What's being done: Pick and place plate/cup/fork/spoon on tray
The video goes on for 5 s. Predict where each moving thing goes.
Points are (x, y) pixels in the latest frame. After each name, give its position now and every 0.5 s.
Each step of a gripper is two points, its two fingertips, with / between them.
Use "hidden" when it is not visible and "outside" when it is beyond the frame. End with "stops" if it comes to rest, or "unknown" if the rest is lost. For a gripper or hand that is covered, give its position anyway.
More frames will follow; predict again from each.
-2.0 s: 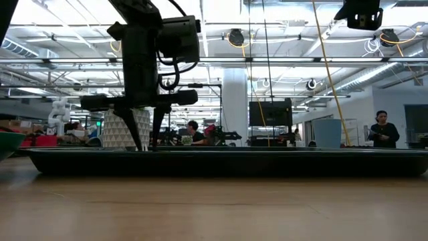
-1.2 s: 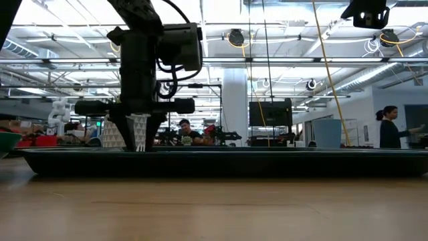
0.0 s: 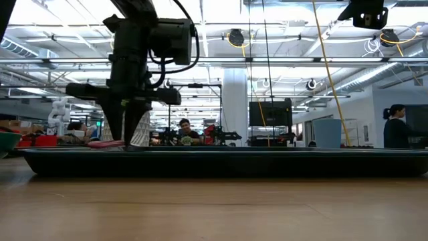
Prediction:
fork with red handle: (117, 147) (129, 150) stops
robot's left gripper: (119, 145)/(124, 145) (113, 157)/(119, 157) (115, 156)/(120, 157) (117, 157)/(128, 157) (123, 147)/(135, 147) (109, 109)/(120, 108) (88, 112)/(97, 113) (60, 128)/(67, 130) (76, 137)/(84, 137) (55, 135)/(61, 135) (57, 135)/(58, 135)
robot's right gripper: outside/(339, 14) outside/(339, 15) outside/(339, 15) outside/(340, 15) outside/(339, 15) (340, 48)/(347, 59) (348, 107)/(361, 118) (349, 119)/(363, 128) (355, 124)/(370, 132) (364, 129)/(379, 135) (375, 133)/(376, 133)

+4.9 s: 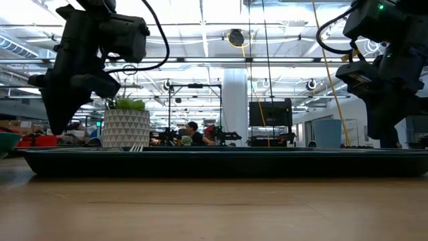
dark green tray: (227, 162) (227, 162) (227, 162) (227, 162) (235, 162) (232, 162) (225, 162) (217, 161) stops
robot's left gripper: (55, 134)/(56, 134) (37, 158)/(37, 158) (53, 160)/(54, 160) (74, 159)/(75, 159) (94, 158)/(94, 158) (97, 157)/(97, 157) (73, 156)/(74, 156) (69, 136)/(70, 135) (9, 84)/(8, 82) outside outside
robot's right gripper: (372, 132)/(374, 133) (385, 138)/(385, 138) (394, 160)/(394, 160) (377, 155)/(377, 155) (377, 154)/(377, 154) (372, 152)/(372, 152) (357, 145)/(357, 145) (369, 146)/(369, 146) (372, 137)/(372, 137) (371, 137)/(371, 137) (366, 132)/(366, 132)

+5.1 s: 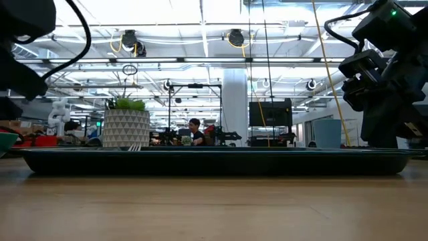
green plate: (5, 143) hidden hidden (171, 80) (209, 111) (221, 132) (225, 139) (227, 144) stops
robot's left gripper: outside outside (5, 98)/(5, 97) (104, 104)/(105, 104) (134, 114)/(135, 114) (146, 123)/(149, 122) (147, 123)/(156, 119) (152, 96)/(159, 90) outside outside outside
robot's right gripper: (366, 132)/(366, 132) (363, 133)/(363, 133) (363, 133)/(363, 133) (363, 132)/(363, 132) (362, 119)/(362, 119) (356, 108)/(356, 108) (356, 107)/(356, 107) (318, 49)/(318, 49) outside (285, 13)/(286, 13) (292, 72)/(298, 74)

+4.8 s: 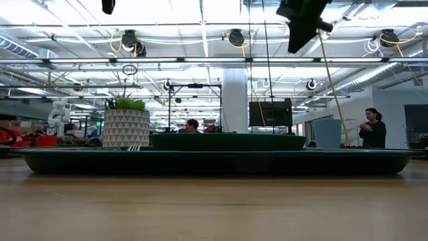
light blue cup: (328, 135) (328, 135) (328, 135) (328, 135) (329, 133) (324, 122) (308, 111) (294, 114) (289, 127) (283, 129) (279, 130)
robot's left gripper: outside outside (157, 0)/outside (157, 0)/outside (158, 0)/outside (166, 7)/outside (170, 7)/outside outside outside stops
robot's right gripper: (289, 55)/(292, 55) (299, 95)/(309, 95) (308, 115)/(318, 114) (317, 126)/(327, 124) (322, 126)/(324, 126) (317, 110)/(317, 110) (304, 96)/(304, 96) (290, 99)/(290, 99) (288, 113)/(288, 113) (275, 112)/(276, 113) (271, 106)/(275, 109)

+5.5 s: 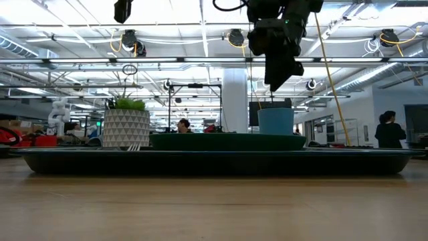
light blue cup: (276, 131) (276, 131) (276, 131) (276, 131) (276, 131) (278, 131) (283, 131) stops
robot's left gripper: outside outside outside outside outside outside outside outside outside outside (153, 25)/(154, 17)
robot's right gripper: (267, 84)/(272, 91) (267, 83)/(272, 90) (274, 71)/(279, 78) (243, 69)/(248, 77) (238, 101)/(245, 108) (242, 107)/(250, 113) (251, 112)/(259, 116) (251, 109)/(258, 113) (251, 73)/(254, 82) (317, 81)/(322, 88) (403, 76)/(401, 86)

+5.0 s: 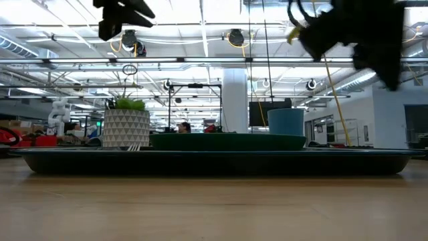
robot's left gripper: (153, 25)/(154, 17) (153, 21)/(155, 13) (167, 32)/(170, 23) (186, 27)/(190, 18) (186, 17)/(190, 7) (184, 10)/outside (181, 5)/outside (179, 2)/outside outside stops
robot's right gripper: (403, 76)/(401, 86) outside outside outside outside outside outside outside outside outside outside

